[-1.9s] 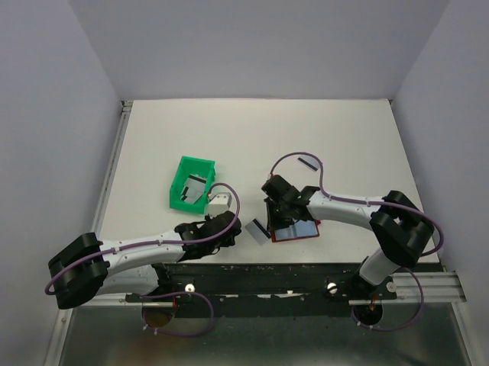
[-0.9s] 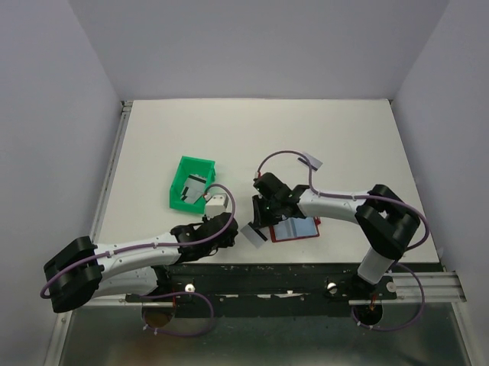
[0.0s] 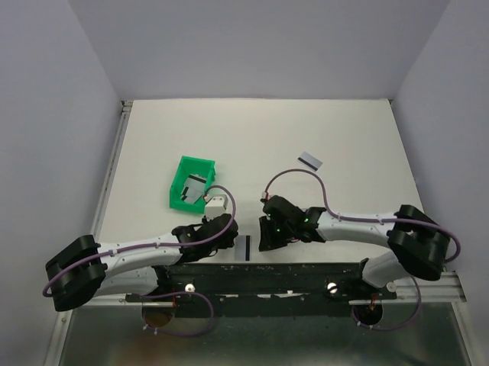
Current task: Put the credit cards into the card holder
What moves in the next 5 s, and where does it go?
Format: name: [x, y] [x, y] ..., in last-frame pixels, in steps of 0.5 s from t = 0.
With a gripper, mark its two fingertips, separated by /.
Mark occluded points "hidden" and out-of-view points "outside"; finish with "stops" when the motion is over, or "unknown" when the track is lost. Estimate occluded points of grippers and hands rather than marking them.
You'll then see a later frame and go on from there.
grey card with black stripe: [242, 248] [242, 248] [243, 252] [245, 254] [246, 255] [246, 255] [245, 256] [244, 259] [242, 260] [253, 232] [257, 221]
robot's left gripper: [225, 235]/[233, 235] [237, 227]/[245, 228] [242, 236]/[249, 236] [234, 240]/[242, 241] [230, 242]/[238, 243] [236, 239]/[244, 240] [237, 243]/[243, 243] [238, 245]/[244, 246] [237, 245]/[243, 246] [224, 230]/[233, 229] [228, 217]/[237, 217]
robot's right gripper: [259, 248]/[264, 247] [271, 242]/[277, 241] [276, 252]/[281, 252] [261, 255]/[267, 255] [259, 263]/[264, 264] [257, 267]/[263, 268] [252, 265]/[257, 266] [250, 265]/[254, 265] [250, 263]/[250, 263] [254, 243]/[254, 243] [264, 226]/[264, 226]

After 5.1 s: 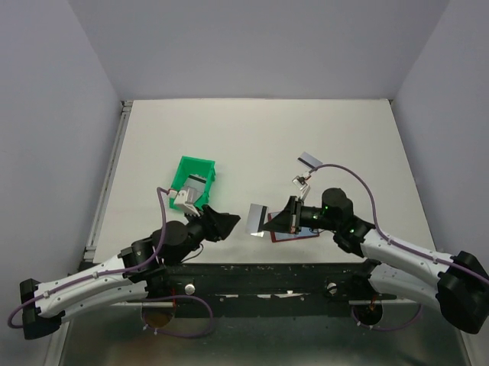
grey card with black stripe: [257, 220] [255, 220] [255, 220] [256, 220] [259, 219] [259, 217] [258, 215] [274, 208] [299, 216] [299, 219] [295, 221]
robot's left gripper: [230, 215]/[239, 216] [244, 216]/[251, 219] [253, 219]/[254, 219] [254, 220]/[254, 220] [258, 218]/[258, 218] [256, 213]/[256, 213] [255, 214]/[255, 214] [247, 214]/[251, 215] [240, 216]/[245, 216] [256, 220]/[259, 221] [265, 225]/[265, 225]
robot's right gripper: [263, 227]/[263, 227] [262, 226]/[262, 226] [263, 227]/[263, 227] [264, 225]/[264, 224] [262, 217]/[262, 217] [262, 216]/[262, 216] [262, 215]/[262, 215] [274, 210]/[274, 210] [305, 219]/[305, 219] [302, 220]/[302, 220] [299, 220]/[299, 220]

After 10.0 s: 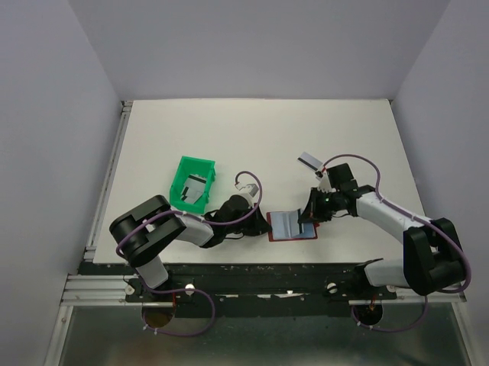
grey card with black stripe: [296, 222] [295, 223] [294, 223] [294, 223] [294, 223] [294, 223] [293, 223] [292, 222] [289, 223] [284, 224] [284, 225]
robot's right gripper: [299, 221]/[299, 221] [298, 223]/[298, 223] [296, 222]/[296, 222] [296, 221]/[296, 221] [297, 221]/[297, 221] [297, 222]/[297, 222] [296, 223]/[296, 223] [295, 220]/[295, 220] [294, 221]/[294, 221] [285, 222]/[285, 222] [288, 222]/[292, 222]

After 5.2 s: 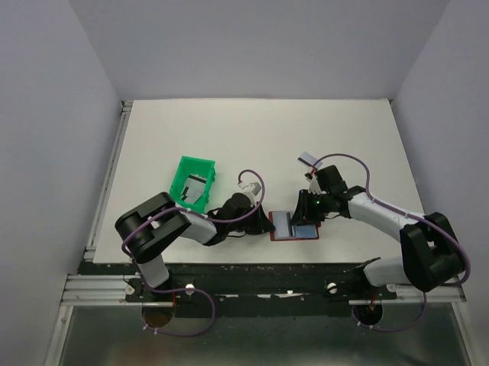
robot's left gripper: [275, 227]/[275, 227] [275, 227]/[275, 227] [275, 227]/[275, 227] [275, 227]/[275, 227] [274, 227]/[274, 227] [272, 217]/[273, 217] [260, 192]/[268, 193] [295, 147]/[308, 151] [314, 148]/[321, 150] [311, 153]/[314, 153] [310, 156]/[313, 155]
robot's right gripper: [291, 223]/[296, 224] [295, 225]/[296, 225] [291, 225]/[291, 225] [295, 222]/[295, 222] [301, 219]/[301, 219] [302, 187]/[313, 189] [317, 156]/[327, 160] [341, 169]/[353, 174] [345, 180]/[356, 185] stops

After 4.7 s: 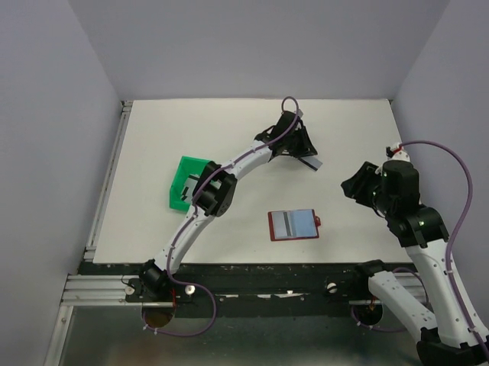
robot's left gripper: [311, 153]/[315, 152] [309, 159]/[313, 158] [306, 168]/[309, 167] [282, 186]/[284, 186] [270, 184]/[273, 183] [261, 184]/[264, 184] [257, 189]/[260, 189] [256, 190]/[258, 190] stops
robot's right gripper: [344, 183]/[356, 187] [344, 183]/[356, 187] [345, 183]/[357, 188] [333, 182]/[346, 187] [315, 150]/[324, 154] [312, 153]/[321, 158] [310, 149]/[317, 153] [308, 150]/[315, 155] [306, 152]/[314, 157] [298, 152]/[313, 159] [293, 161]/[308, 165]

